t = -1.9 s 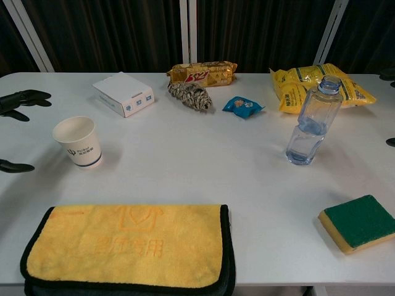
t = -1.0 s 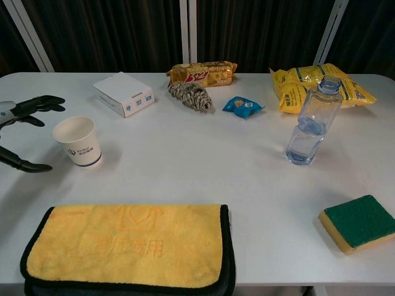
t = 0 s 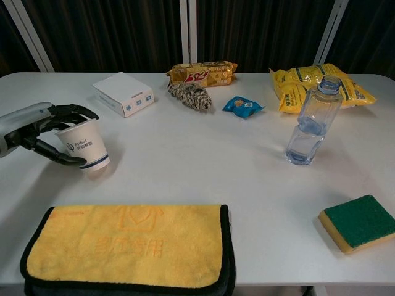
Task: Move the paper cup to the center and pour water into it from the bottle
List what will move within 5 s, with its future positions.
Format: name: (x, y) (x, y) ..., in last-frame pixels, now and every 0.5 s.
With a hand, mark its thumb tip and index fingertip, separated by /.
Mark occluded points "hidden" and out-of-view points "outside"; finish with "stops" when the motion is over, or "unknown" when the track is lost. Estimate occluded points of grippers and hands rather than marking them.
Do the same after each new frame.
white paper cup: (85, 146) (85, 142) (114, 134) (155, 134) (170, 138) (181, 140) stops
left robot hand: (86, 162)/(98, 118) (86, 157)/(96, 117) (116, 152)/(130, 109) (156, 154)/(171, 110) (171, 157)/(185, 113) (182, 160)/(196, 116) (183, 163)/(199, 110) (173, 162)/(191, 94) (108, 135)/(127, 60) outside outside

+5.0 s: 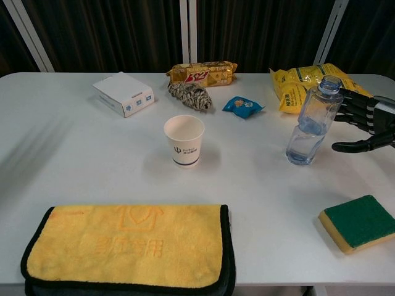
clear plastic water bottle: (314, 121) (314, 121) (314, 121) (314, 121) (324, 113) (329, 89) (293, 64) (262, 63) (243, 77) (234, 85) (231, 88)
right robot hand: (332, 147)/(325, 89) (311, 134)/(304, 83) (302, 136)/(297, 88) (297, 131)/(288, 105) (302, 112)/(303, 106) (303, 93)/(305, 82) (268, 78)/(273, 60) (238, 80)/(241, 61) (225, 95)/(221, 70) (220, 105)/(210, 75) (222, 108)/(209, 77)

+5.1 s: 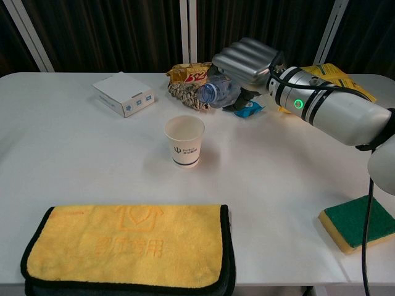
clear plastic water bottle: (231, 88) (228, 90) (223, 92) (218, 94) (219, 93) (220, 91) (222, 90) (220, 88) (218, 87) (218, 89) (226, 81)
right robot hand: (222, 109)/(209, 77) (221, 109)/(206, 79) (218, 111)/(201, 82) (216, 110)/(196, 83) (217, 109)/(197, 82) (220, 108)/(198, 80) (222, 108)/(200, 80) (220, 103)/(197, 77) (218, 103)/(196, 76) (212, 106)/(196, 78) (207, 98)/(205, 74)

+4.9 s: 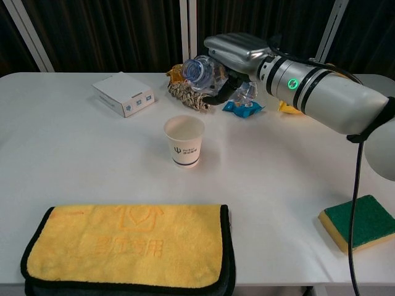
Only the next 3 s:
clear plastic water bottle: (220, 80) (251, 83) (255, 101) (259, 117) (260, 121) stops
right robot hand: (202, 100)/(197, 73) (226, 91)/(233, 80) (230, 107)/(236, 97) (235, 121)/(239, 114) (237, 131)/(239, 124) (271, 138)/(264, 97) (293, 142)/(281, 78)

